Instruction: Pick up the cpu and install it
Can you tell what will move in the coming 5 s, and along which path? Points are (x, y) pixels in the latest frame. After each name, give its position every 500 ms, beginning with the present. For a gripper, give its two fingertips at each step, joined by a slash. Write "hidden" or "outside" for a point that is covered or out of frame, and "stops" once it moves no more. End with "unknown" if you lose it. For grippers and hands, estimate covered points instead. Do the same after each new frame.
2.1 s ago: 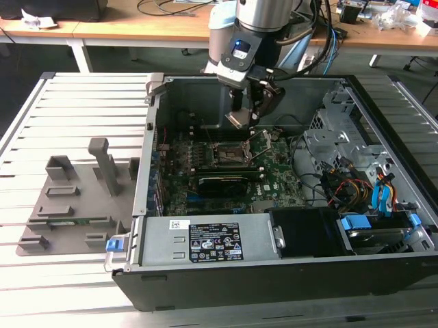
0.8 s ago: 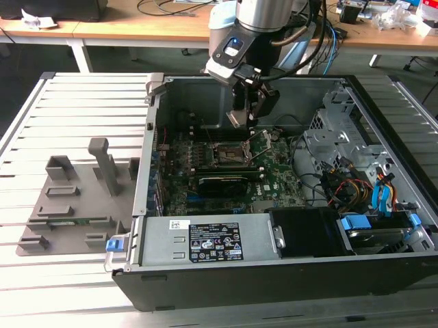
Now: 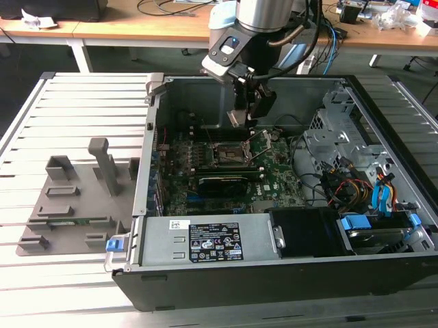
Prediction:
silver square CPU: (240, 118) (240, 118) (240, 118) (240, 118) (240, 118) (240, 120) (239, 123) (239, 126) (239, 129) (238, 131) (237, 134)
gripper: (247, 131)/(239, 116) (247, 131)/(240, 116) (246, 131)/(241, 116) (246, 131)/(241, 115) (246, 131)/(241, 116) (246, 132)/(241, 116) (246, 135)/(240, 119) (245, 138)/(240, 122) (245, 142)/(239, 126) (244, 144)/(239, 129) (243, 147)/(239, 131)

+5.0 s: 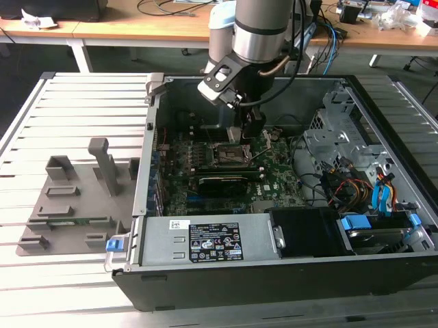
silver square CPU: (237, 134) (237, 136) (236, 139) (236, 144) (235, 148) (232, 150) stops
gripper: (243, 147)/(239, 131) (243, 148)/(238, 132) (242, 152)/(237, 136) (241, 156)/(237, 141) (240, 158)/(235, 143) (234, 162)/(231, 147) (232, 163)/(230, 149) (232, 164)/(229, 149) (232, 165)/(229, 148) (233, 163)/(230, 146) (233, 158)/(230, 141)

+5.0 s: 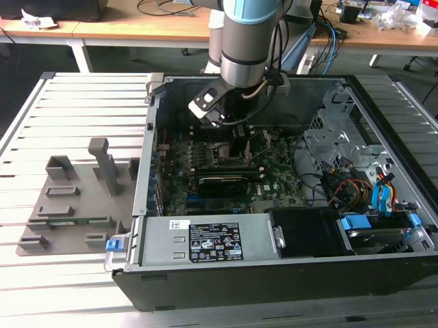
gripper: (233, 158)/(230, 141) (234, 155)/(231, 138) (234, 153)/(231, 135) (233, 143)/(233, 140) (233, 138)/(233, 138) (234, 132)/(234, 132) (235, 127)/(235, 127) (236, 122)/(236, 121) stops

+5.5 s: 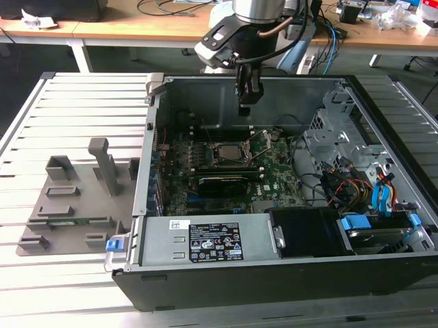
gripper: (242, 120)/(241, 120) (250, 120)/(250, 119) (259, 120)/(259, 119) (266, 119)/(266, 119) (273, 119)/(272, 119) (279, 120)/(279, 120) (280, 124)/(280, 124) (282, 125)/(282, 125) (287, 127)/(287, 127) (285, 134)/(285, 134) (279, 140)/(279, 140)

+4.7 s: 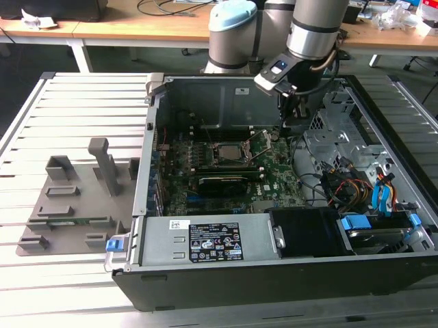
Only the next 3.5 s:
metal CPU socket retention frame: (258, 145) (258, 145) (257, 144) (254, 143) (251, 142) (246, 143) (240, 145) (233, 150)
gripper: (282, 137)/(282, 136) (278, 141)/(278, 141) (273, 141)/(273, 141) (267, 141)/(266, 141) (261, 142)/(261, 141) (257, 142)/(257, 142) (251, 142)/(251, 142) (246, 142)/(246, 142)

